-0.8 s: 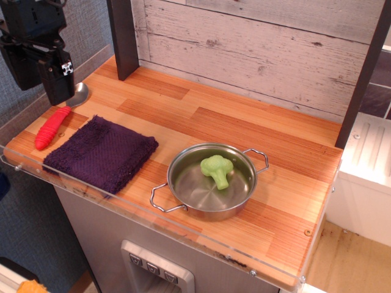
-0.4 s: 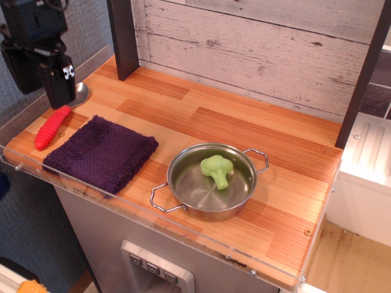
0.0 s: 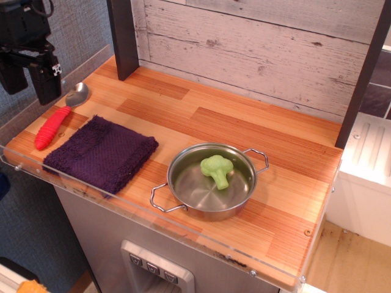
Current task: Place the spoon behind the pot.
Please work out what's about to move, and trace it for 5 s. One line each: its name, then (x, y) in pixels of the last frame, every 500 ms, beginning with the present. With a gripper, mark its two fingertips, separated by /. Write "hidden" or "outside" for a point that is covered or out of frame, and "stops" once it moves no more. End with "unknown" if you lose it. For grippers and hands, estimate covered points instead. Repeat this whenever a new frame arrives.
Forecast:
spoon with red handle: (60, 116) (60, 116) (60, 116) (60, 116) (60, 116) (48, 112) (37, 84) (93, 77) (168, 100) (196, 105) (205, 115)
black robot gripper: (18, 91)/(49, 101) (20, 103)/(50, 113) (24, 112)/(53, 123) (31, 118)/(58, 128) (39, 124)/(62, 133) (29, 121)/(51, 130) (17, 94)/(39, 103) (71, 88)/(93, 98) (147, 109)/(167, 119) (176, 114)/(196, 124) (184, 120)/(206, 129)

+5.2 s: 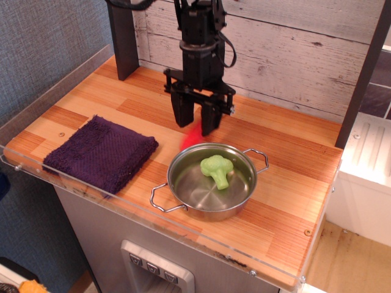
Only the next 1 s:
black robot gripper: (185, 125)/(208, 133) (144, 109)/(172, 121) (104, 93)/(136, 110)

